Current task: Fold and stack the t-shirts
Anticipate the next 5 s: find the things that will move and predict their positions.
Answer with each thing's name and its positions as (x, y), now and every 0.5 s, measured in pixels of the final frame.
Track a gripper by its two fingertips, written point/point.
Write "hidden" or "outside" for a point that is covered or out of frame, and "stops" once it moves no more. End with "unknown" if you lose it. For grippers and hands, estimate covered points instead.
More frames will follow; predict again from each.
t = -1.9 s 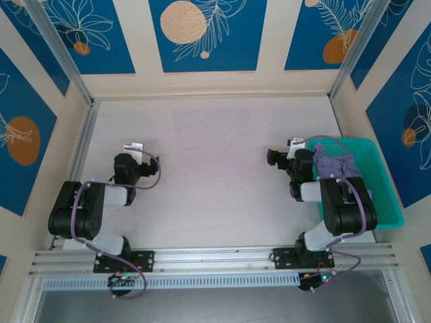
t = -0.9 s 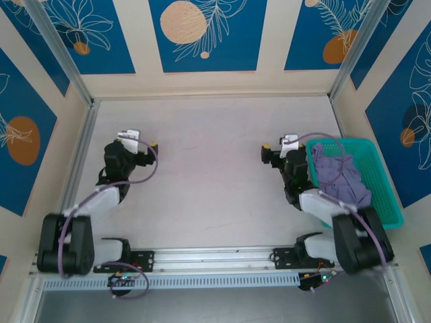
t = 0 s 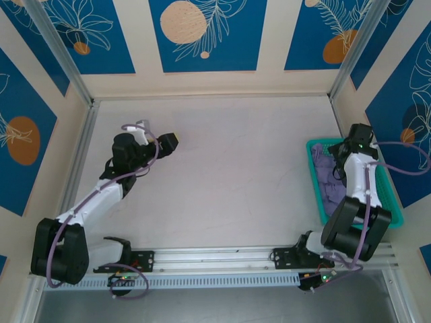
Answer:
purple t-shirt: (340, 180) (339, 176) (331, 152) (279, 125) (225, 127) (208, 143) (207, 140) (205, 135) (197, 138) (185, 152) (186, 150)
robot's left gripper: (161, 140)/(177, 136) (170, 139)/(186, 136) (170, 139)/(186, 137) (172, 140)/(189, 138) (133, 150)/(156, 140) (163, 187)/(183, 180) (183, 193)/(195, 189) (181, 177)/(181, 177) (146, 128)/(146, 128) stops
robot's right gripper: (337, 155)/(348, 178) (323, 166)/(327, 172) (332, 134)/(333, 135) (312, 74)/(313, 75) (228, 99)/(242, 104) (253, 138)/(267, 144) (239, 147)/(250, 149) (242, 147)/(243, 147) (262, 109)/(262, 109) (233, 161)/(244, 164) (227, 175)/(227, 175)

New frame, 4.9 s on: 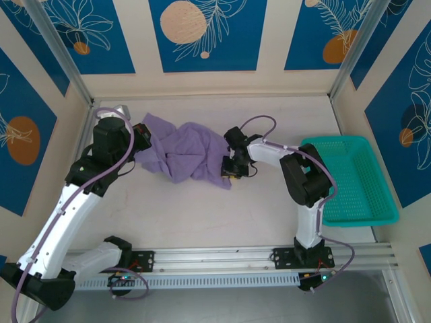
purple t-shirt: (185, 152) (190, 140) (195, 135) (197, 145) (204, 158) (212, 172) (220, 181) (222, 178) (219, 166) (212, 156) (205, 148)
robot's left gripper: (145, 128)/(145, 128) (145, 116)/(145, 116) (115, 72)/(115, 72) (135, 66)/(135, 66) (112, 84)/(112, 84) (125, 50)/(126, 49) (150, 126)/(170, 118) (176, 160)/(195, 153) (149, 179)/(169, 170) (139, 188)/(157, 175) (146, 191)/(161, 183)
robot's right gripper: (225, 175)/(230, 176) (233, 145)/(233, 145) (271, 109)/(271, 109) (267, 102)/(267, 103) (274, 118)/(274, 118) (271, 101)/(272, 101) (260, 114)/(277, 123) (227, 169)/(241, 172) (188, 167)/(198, 171) (170, 131)/(180, 140) (225, 155)/(237, 161)

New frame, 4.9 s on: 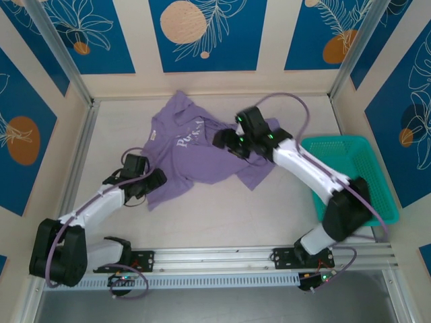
robot's left gripper: (147, 188)/(162, 179) (148, 203)/(162, 196) (150, 203)/(161, 198) (150, 204)/(166, 198) (150, 204)/(167, 198) (153, 203)/(163, 200) (157, 202)/(160, 201) (159, 183)/(159, 183) (154, 157)/(160, 152) (151, 164)/(160, 157) (167, 156)/(174, 153)
robot's right gripper: (215, 143)/(229, 149) (247, 187)/(257, 193) (252, 190)/(257, 193) (251, 190)/(256, 192) (251, 187)/(256, 190) (252, 188)/(256, 190) (253, 184)/(254, 184) (264, 171)/(265, 172) (274, 164)/(274, 164) stops

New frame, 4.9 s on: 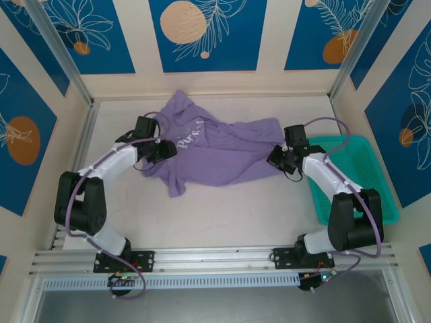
purple t-shirt: (207, 148) (207, 148) (207, 148) (207, 147) (205, 145) (203, 143) (201, 130) (199, 114) (197, 163) (198, 201) (197, 197)
robot's left gripper: (166, 156)/(174, 153) (166, 160)/(174, 158) (171, 160)/(172, 160) (173, 157)/(173, 157) (149, 165)/(149, 165) (135, 151)/(135, 151) (150, 33)/(150, 33) (118, 81)/(118, 81) (112, 206)/(112, 206) (103, 170)/(120, 158) (157, 169)/(166, 165)
robot's right gripper: (272, 161)/(273, 162) (271, 162)/(271, 162) (271, 162)/(271, 162) (271, 162)/(271, 162) (277, 162)/(277, 162) (276, 155)/(277, 155) (277, 41)/(278, 41) (285, 69)/(286, 69) (272, 189)/(273, 190) (279, 180)/(288, 190) (246, 171)/(252, 175)

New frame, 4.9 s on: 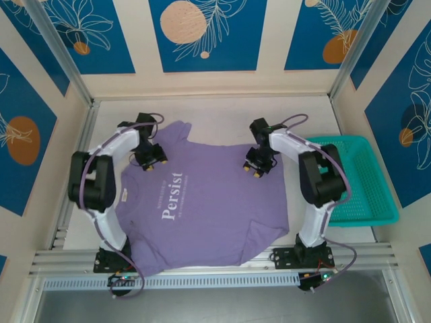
purple t-shirt: (198, 201) (195, 180) (191, 159) (190, 150) stops
robot's left gripper: (154, 168)/(163, 163) (160, 153)/(170, 148) (152, 125)/(163, 114) (140, 125)/(157, 111) (126, 185)/(139, 170) (125, 189)/(138, 175) (126, 191)/(136, 181) (124, 194)/(134, 185) (133, 203)/(141, 195) (138, 202)/(138, 202) (140, 224)/(146, 219)
robot's right gripper: (249, 170)/(255, 174) (236, 148)/(242, 153) (235, 110)/(245, 122) (241, 123)/(251, 130) (239, 150)/(247, 154) (238, 156)/(246, 159) (243, 158)/(246, 159) (252, 165)/(252, 165) (259, 189)/(259, 189) (259, 186)/(259, 186) (263, 189)/(264, 189)

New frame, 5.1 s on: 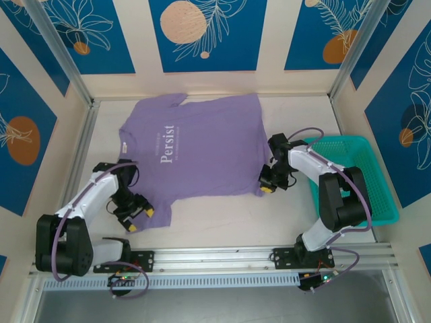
purple t-shirt: (189, 153) (189, 153) (189, 153) (190, 153) (191, 155) (192, 156) (194, 150) (195, 145) (196, 141) stops
robot's left gripper: (136, 228)/(149, 217) (123, 229)/(131, 221) (129, 237)/(134, 231) (132, 230)/(132, 230) (130, 226)/(130, 226) (128, 223)/(128, 223) (126, 195)/(126, 195) (134, 161)/(134, 161) (137, 146)/(137, 146) (137, 133)/(137, 133) (122, 139)/(136, 128)
robot's right gripper: (264, 189)/(265, 190) (265, 189)/(265, 190) (265, 189)/(266, 189) (267, 189)/(267, 190) (273, 193)/(274, 193) (278, 197)/(279, 198) (277, 182)/(278, 182) (273, 161)/(274, 161) (274, 157)/(274, 158) (272, 153)/(273, 153) (268, 146)/(278, 156)

